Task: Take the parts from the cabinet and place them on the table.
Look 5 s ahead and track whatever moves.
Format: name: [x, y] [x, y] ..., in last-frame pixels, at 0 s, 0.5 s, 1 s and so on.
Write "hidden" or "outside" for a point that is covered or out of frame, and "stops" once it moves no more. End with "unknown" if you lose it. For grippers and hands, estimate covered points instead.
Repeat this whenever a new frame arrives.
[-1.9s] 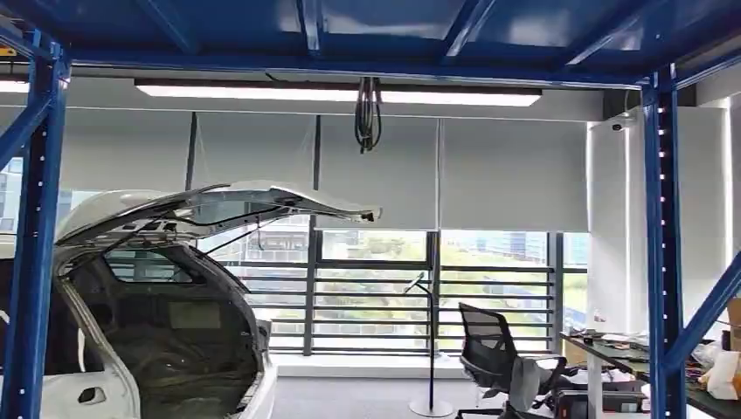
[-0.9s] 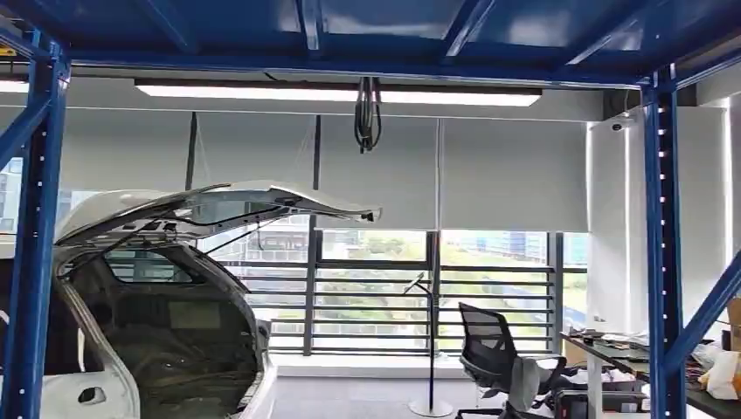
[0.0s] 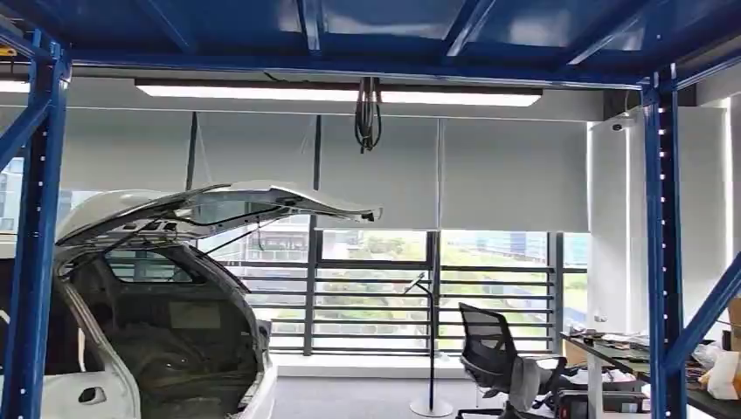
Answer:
dark sheet metal panel: hidden hidden hidden hidden [509, 399] [484, 402] [481, 402] [484, 402] stops

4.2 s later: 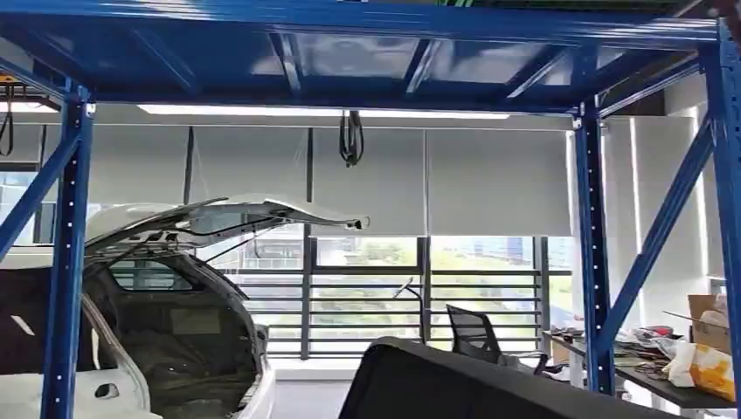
dark sheet metal panel: [489, 404] [487, 405] [485, 406] [485, 406] [488, 405] [514, 409] [574, 409] [473, 413] hidden hidden hidden

